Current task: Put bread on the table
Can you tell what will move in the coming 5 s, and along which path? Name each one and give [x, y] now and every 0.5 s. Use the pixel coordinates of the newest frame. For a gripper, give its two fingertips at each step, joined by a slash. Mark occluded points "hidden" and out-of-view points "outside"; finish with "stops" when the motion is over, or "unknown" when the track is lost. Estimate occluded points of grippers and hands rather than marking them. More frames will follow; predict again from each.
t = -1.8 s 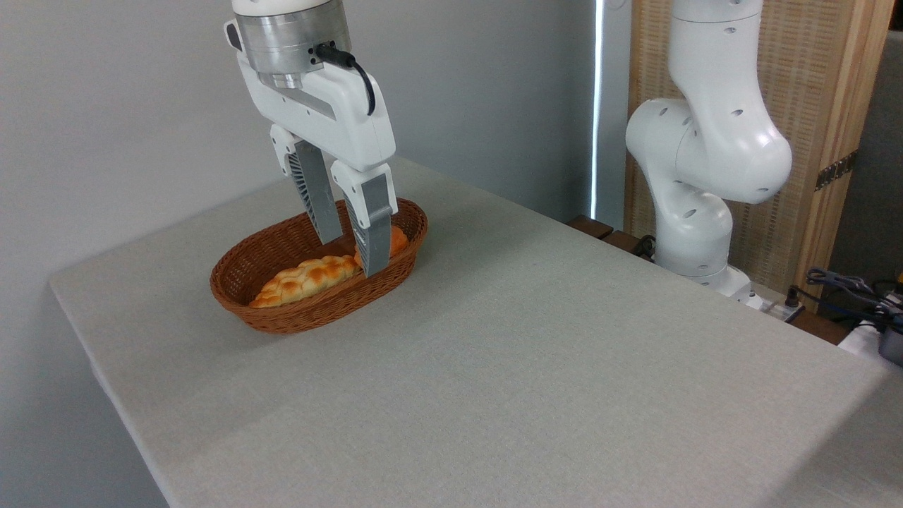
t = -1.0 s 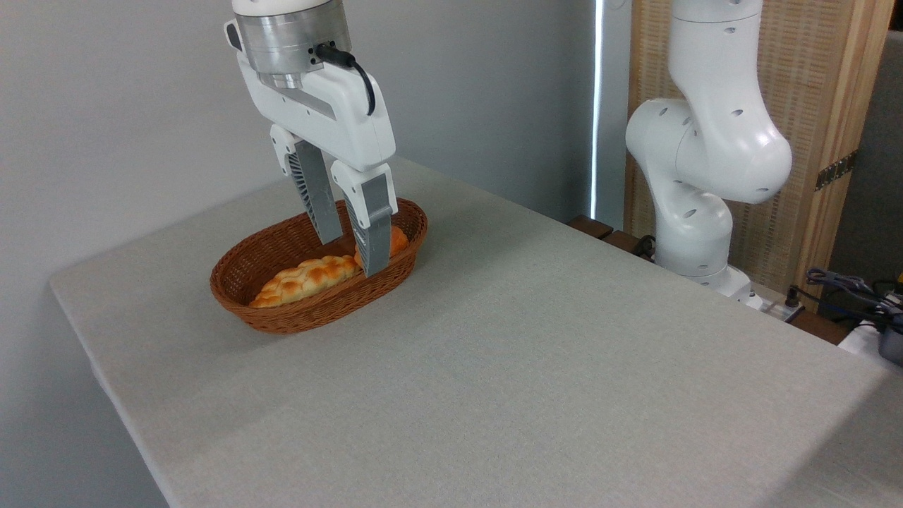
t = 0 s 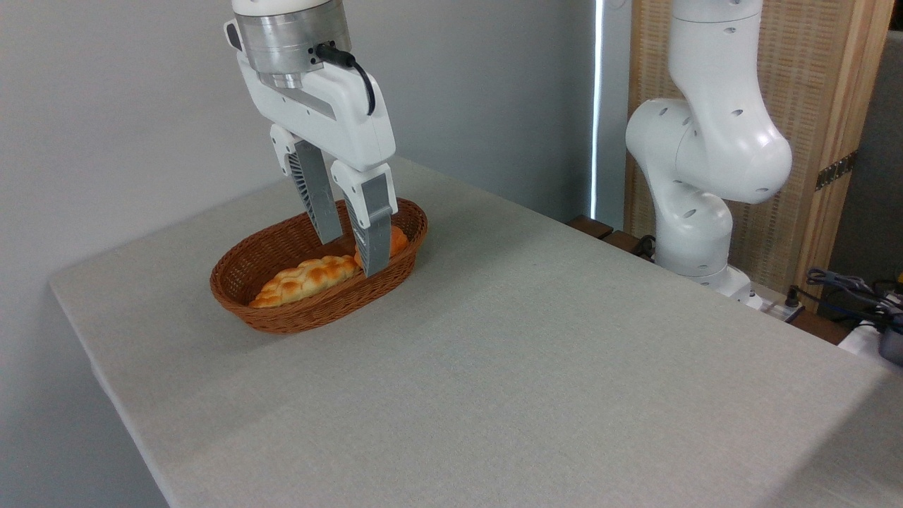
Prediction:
round orange bread roll: [381, 250] [381, 250] [381, 250] [381, 250] [381, 250] [381, 250] [381, 250] [381, 250] [380, 248] [380, 251] [352, 257]
white gripper with gray fingers: [375, 272]/[330, 240] [365, 249]/[334, 221] [354, 226]/[338, 203] [348, 211]/[345, 190] [361, 227]/[362, 202] [374, 244]/[379, 215] [377, 254]/[384, 226] [377, 261]/[385, 233] [378, 261]/[385, 236] [381, 258]/[385, 243] [358, 261]/[354, 245]

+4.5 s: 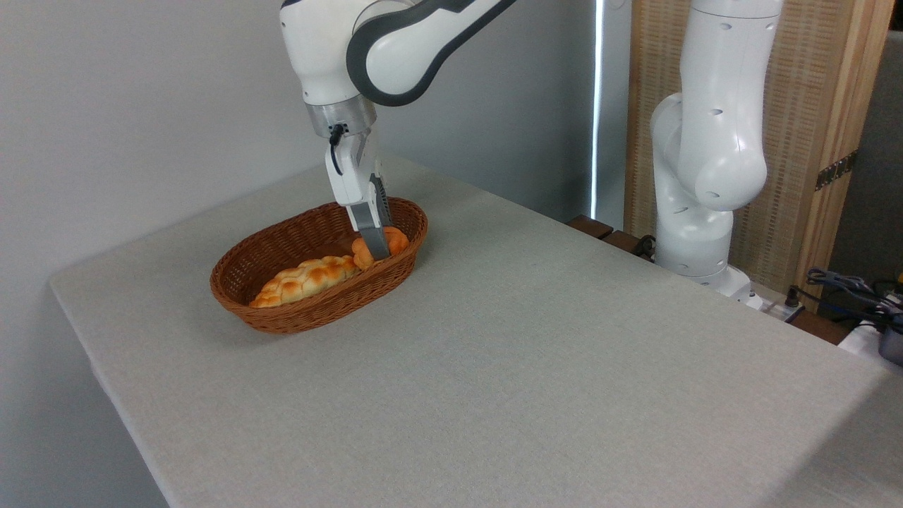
round orange bread roll: [380, 251] [352, 257] [324, 262] [305, 274] [321, 310] [337, 347] [344, 353] [348, 351] [356, 354] [358, 367] [360, 367]
white gripper with gray fingers: [381, 258]/[385, 243] [358, 261]/[354, 245] [335, 264]/[324, 248] [319, 274]/[302, 257] [335, 310]/[315, 292] [351, 346]/[329, 327] [358, 351]/[335, 333] [363, 349]/[340, 332] [370, 351]/[346, 334] [377, 357]/[348, 333] [360, 320]/[316, 292]

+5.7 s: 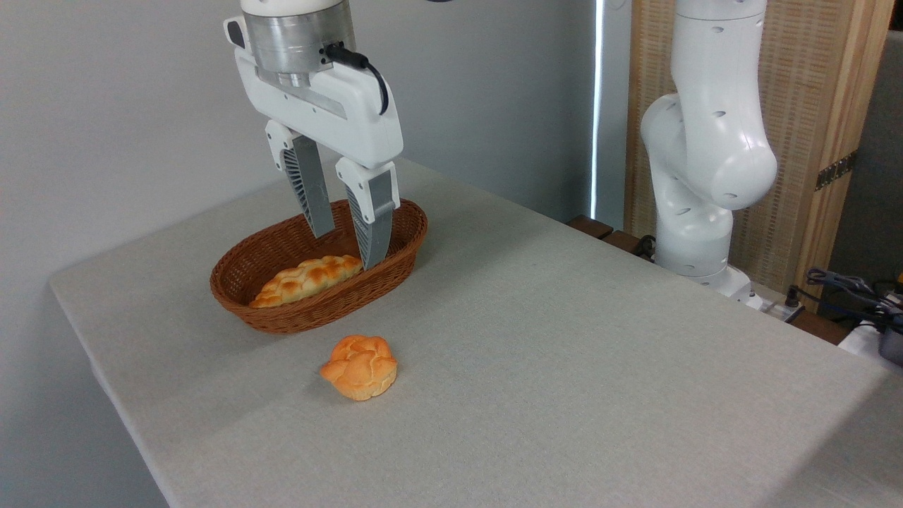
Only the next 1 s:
white gripper with gray fingers: [372, 268]/[323, 236] [391, 281]/[333, 250] [384, 277]/[329, 246]

